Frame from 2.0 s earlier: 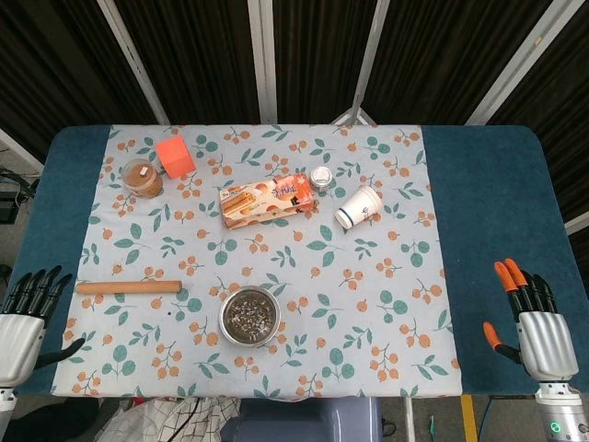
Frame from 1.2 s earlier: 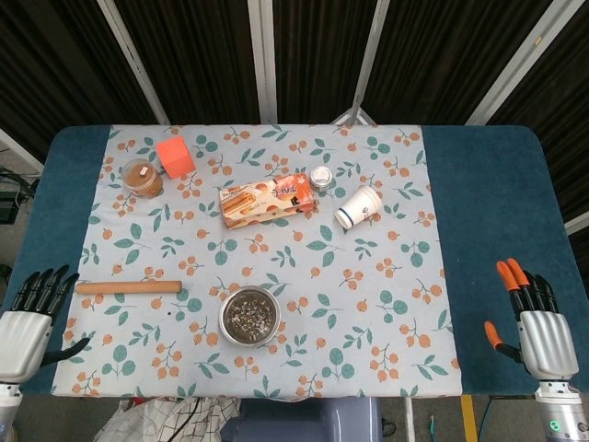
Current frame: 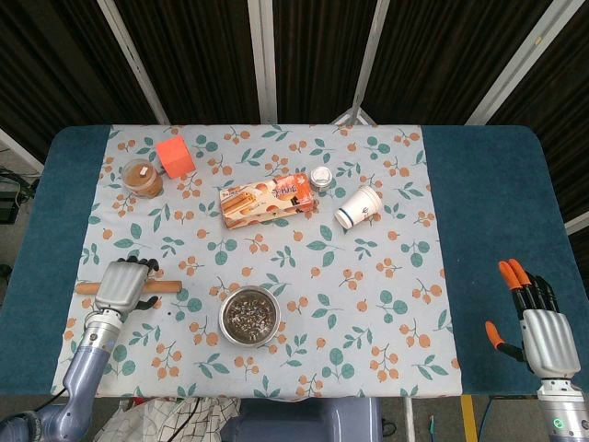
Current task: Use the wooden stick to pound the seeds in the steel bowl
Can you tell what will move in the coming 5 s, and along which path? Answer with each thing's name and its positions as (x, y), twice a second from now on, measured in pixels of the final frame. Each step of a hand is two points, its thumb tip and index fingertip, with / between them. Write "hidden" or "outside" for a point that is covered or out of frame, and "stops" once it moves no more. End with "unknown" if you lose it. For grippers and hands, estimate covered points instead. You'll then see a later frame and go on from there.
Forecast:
wooden stick: (129, 287) (129, 287) (128, 290) (135, 312) (145, 297) (175, 282) (219, 297) (240, 300) (254, 304) (265, 306) (271, 307)
left robot hand: (156, 298)/(157, 268) (169, 296)/(169, 271) (173, 296)/(172, 275) (179, 291)/(175, 274) (185, 279)/(180, 262) (207, 269)/(201, 251) (247, 292)/(244, 272) (262, 304)/(261, 285) (276, 310)/(275, 293) (284, 312)/(284, 296) (291, 313)/(292, 297)

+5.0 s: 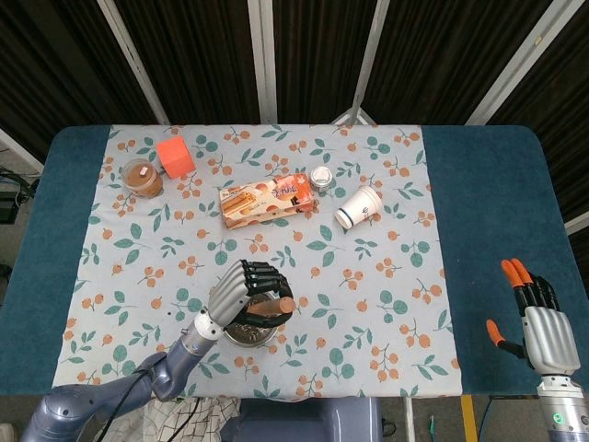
wooden stick: (271, 307) (267, 308) (265, 312) (267, 312) (266, 308) (263, 307) (263, 307) (264, 308) (263, 309) (263, 309) (260, 313)
left robot hand: (291, 313)/(292, 297) (287, 313)/(288, 297) (283, 318)/(283, 302) (286, 317)/(287, 302) (283, 311)/(283, 297) (279, 310)/(279, 295) (278, 311)/(279, 296) (280, 311)/(281, 297) (279, 314)/(280, 299) (279, 315)/(280, 300) (275, 318)/(276, 303)

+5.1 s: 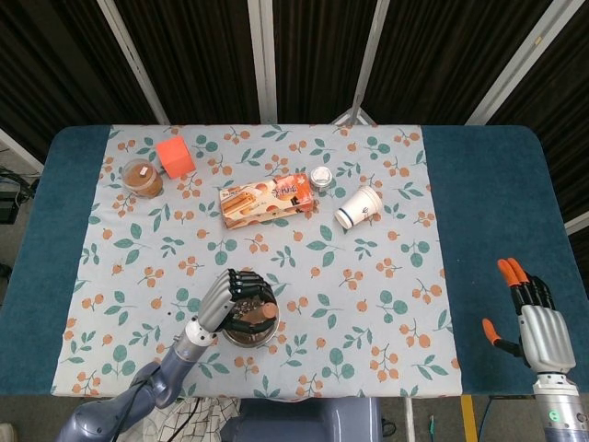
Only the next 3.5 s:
wooden stick: (259, 314) (259, 313) (261, 308) (235, 276) (191, 262) (165, 267) (157, 269) (158, 265)
left robot hand: (274, 319)/(275, 304) (275, 319)/(275, 304) (278, 317)/(279, 301) (258, 288)/(260, 270) (227, 269)/(229, 252) (207, 270)/(209, 254) (198, 272)/(200, 257) (192, 272)/(199, 246)

